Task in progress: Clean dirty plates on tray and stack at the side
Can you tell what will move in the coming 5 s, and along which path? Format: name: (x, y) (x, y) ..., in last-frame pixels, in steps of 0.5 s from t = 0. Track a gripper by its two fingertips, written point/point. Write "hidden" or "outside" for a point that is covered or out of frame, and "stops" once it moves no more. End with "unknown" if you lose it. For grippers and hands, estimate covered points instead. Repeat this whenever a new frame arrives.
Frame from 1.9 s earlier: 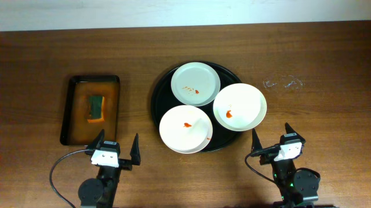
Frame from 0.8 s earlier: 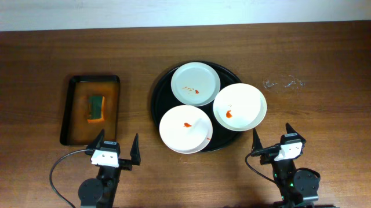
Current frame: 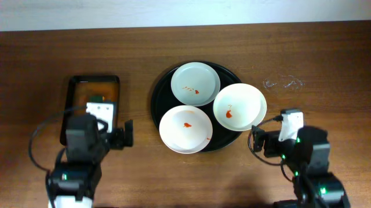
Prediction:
robot's left gripper: (99, 120)/(131, 122) (94, 112)/(126, 113) (80, 102)/(106, 97) (92, 110)/(106, 107) (90, 108)/(105, 105) (95, 109)/(100, 108) (98, 108)/(98, 108) (91, 100)/(91, 100) (94, 112)/(102, 111) (96, 114)/(102, 113) (94, 106)/(94, 106)
robot's right gripper: (254, 127)/(283, 123) (242, 126)/(269, 122) (242, 127)/(268, 123) (242, 127)/(268, 123) (242, 128)/(268, 124) stops

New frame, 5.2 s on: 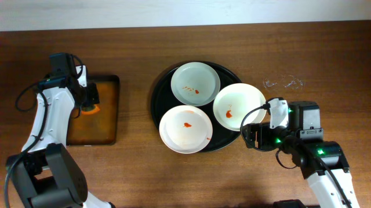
orange and green sponge: (89, 102) (88, 94) (90, 93) (103, 91) (132, 87) (169, 99) (189, 114) (192, 119) stops
robot's left gripper: (90, 100)/(90, 100) (89, 94)/(89, 94) (91, 92)/(91, 92) (89, 94)/(89, 94) (117, 85)/(117, 85) (183, 101)/(183, 101) (191, 113)/(191, 113) (194, 117)/(194, 117) stops
robot's right gripper: (242, 130)/(268, 126) (242, 130)/(268, 126) (242, 130)/(268, 126) (242, 130)/(268, 126) (234, 127)/(254, 123) (212, 136)/(224, 138) (211, 138)/(218, 140) (209, 139)/(214, 140) (209, 139)/(213, 141) (207, 138)/(212, 139) (208, 139)/(208, 139)

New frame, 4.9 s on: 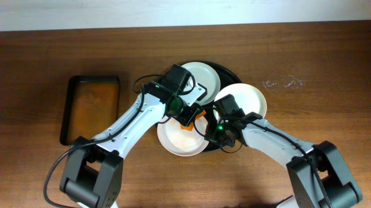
orange and green sponge: (192, 119) (191, 124) (188, 126) (180, 119) (176, 108) (179, 115) (166, 108) (162, 105) stops
pinkish white plate: (184, 132) (182, 133) (182, 133) (182, 133) (182, 134) (185, 135) (201, 135) (216, 119) (218, 108) (216, 103) (264, 88)
robot's left gripper: (193, 117)/(193, 117) (196, 123)/(196, 123) (192, 126)/(192, 126) (180, 120)/(180, 120) (169, 99)/(169, 99) (183, 118)/(183, 118) (161, 101)/(161, 101) stops
robot's right gripper: (208, 138)/(208, 138) (207, 139)/(207, 139) (207, 139)/(207, 139) (206, 139)/(207, 139) (206, 140)/(207, 140) (207, 141)/(207, 141) (230, 136)/(230, 136) (252, 97)/(252, 97) (236, 93)/(236, 93) (237, 86)/(237, 86) (290, 83)/(290, 83)

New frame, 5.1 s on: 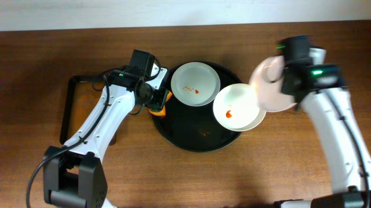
orange and green sponge: (161, 104) (160, 105) (160, 105) (167, 105) (189, 103) (217, 110) (227, 116) (226, 121) (212, 115) (192, 105) (170, 103)
pinkish white plate: (275, 84) (297, 101) (301, 107) stops
cream plate: (240, 107) (240, 107) (240, 107) (238, 109) (231, 116) (230, 118) (230, 118) (230, 118) (229, 119) (229, 120) (244, 102)
robot's left gripper: (161, 101)/(161, 101) (161, 102)/(161, 102) (161, 103)/(161, 103) (161, 103)/(161, 103) (180, 99)/(180, 99) (221, 108)/(221, 108) (231, 118)/(231, 118) (229, 122)/(229, 122) (207, 114)/(207, 114) (190, 94)/(190, 94) (170, 98)/(170, 98)
robot's right gripper: (306, 85)/(306, 85) (333, 111)/(333, 112) (283, 96)/(300, 104) (261, 102)/(271, 105) (254, 119)/(254, 119) (254, 121)/(254, 121) (254, 121)/(254, 121) (254, 122)/(254, 122) (253, 122)/(253, 122) (253, 123)/(253, 123) (272, 99)/(272, 99)

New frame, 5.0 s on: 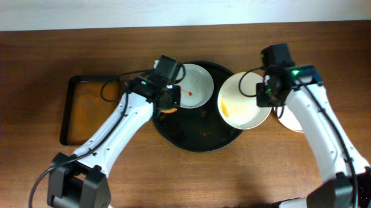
cream plate: (245, 101) (250, 97) (255, 94) (287, 95) (279, 89) (271, 83) (271, 84) (272, 87) (296, 98) (302, 109) (303, 110)
robot's left gripper: (169, 98)/(169, 98) (164, 97)/(164, 97) (164, 98)/(164, 98) (165, 98)/(165, 98) (164, 98)/(164, 98) (164, 98)/(164, 98) (164, 98)/(164, 98) (164, 98)/(164, 98) (165, 99)/(165, 99) (165, 99)/(165, 99) (159, 100)/(159, 100)
robot's right gripper: (272, 98)/(272, 98) (270, 85)/(270, 85) (279, 86)/(279, 86) (330, 100)/(330, 100) (318, 102)/(327, 108) (303, 85)/(315, 95) (287, 95)/(295, 101) (290, 100)/(293, 102) (314, 118)/(314, 118) (305, 111)/(318, 126) (234, 86)/(257, 89)

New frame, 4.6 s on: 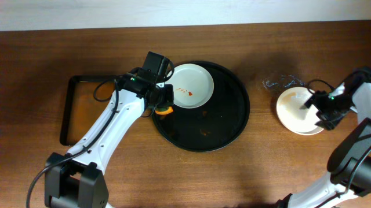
orange and green sponge: (164, 104) (162, 104) (160, 105) (168, 101) (179, 97) (192, 100) (197, 102) (197, 105) (195, 108) (178, 101) (158, 92)
pale blue-grey plate: (190, 86) (190, 86) (190, 86) (190, 93) (192, 101) (192, 104) stops
robot's left gripper: (164, 100)/(164, 100) (159, 100)/(159, 100) (159, 100)/(159, 100) (159, 100)/(159, 100) (173, 94)/(173, 94) (194, 102)/(194, 102) (198, 102)/(198, 102) (199, 106)/(199, 106) (196, 109)/(196, 109) (175, 102)/(175, 102) (154, 85)/(154, 85)
robot's right gripper: (299, 108)/(313, 122) (225, 85)/(248, 86) (212, 85)/(230, 88) (211, 98)/(211, 98) (215, 112)/(215, 112) stops

